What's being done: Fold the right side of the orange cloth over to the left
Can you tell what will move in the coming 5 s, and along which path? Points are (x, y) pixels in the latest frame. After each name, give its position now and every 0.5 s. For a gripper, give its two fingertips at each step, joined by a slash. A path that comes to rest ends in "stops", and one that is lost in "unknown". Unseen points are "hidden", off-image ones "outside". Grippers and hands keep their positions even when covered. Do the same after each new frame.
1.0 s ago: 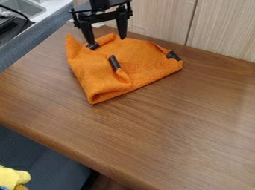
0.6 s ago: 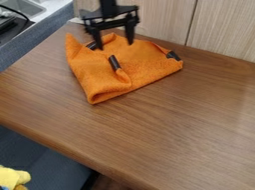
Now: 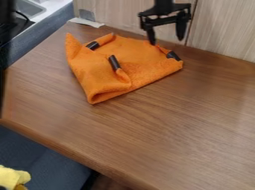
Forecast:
orange cloth: (118, 65) (118, 65) (118, 65) (118, 65) (123, 65) (126, 64) (119, 66) (113, 67) (108, 68) (105, 69) (105, 69)
black robot gripper: (153, 45)/(180, 40) (164, 51)/(190, 50) (169, 57)/(187, 57) (173, 60)/(181, 60) (179, 56)/(184, 56) (176, 43)/(181, 43) (148, 34)/(153, 33) (114, 54)/(119, 53) (94, 74)/(99, 73) (87, 83)/(96, 82) (72, 75)/(101, 75)

